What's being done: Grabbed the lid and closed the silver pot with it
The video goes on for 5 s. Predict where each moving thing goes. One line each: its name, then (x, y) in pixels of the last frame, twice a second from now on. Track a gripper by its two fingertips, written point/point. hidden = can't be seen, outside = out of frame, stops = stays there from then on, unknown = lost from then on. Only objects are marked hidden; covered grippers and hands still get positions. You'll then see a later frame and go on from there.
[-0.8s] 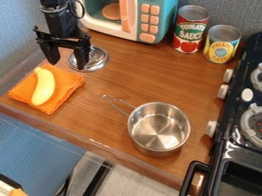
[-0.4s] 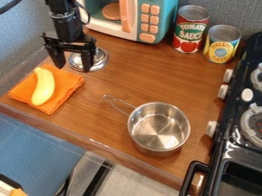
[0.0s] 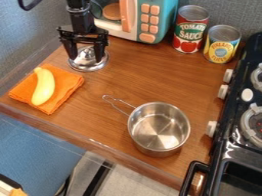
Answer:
silver pot lid: (88, 59) (88, 59) (88, 59) (88, 59) (87, 59) (95, 62) (110, 67) (124, 76) (139, 99) (155, 123) (160, 123)
black robot gripper: (73, 59)/(99, 62) (77, 52)/(101, 55) (78, 50)/(102, 53) (77, 56)/(99, 59) (81, 57)/(93, 59) (90, 60)/(99, 62) (103, 66)/(114, 67) (117, 75)/(129, 77) (132, 97)/(143, 100) (148, 120)/(158, 124) (154, 121)/(164, 125)

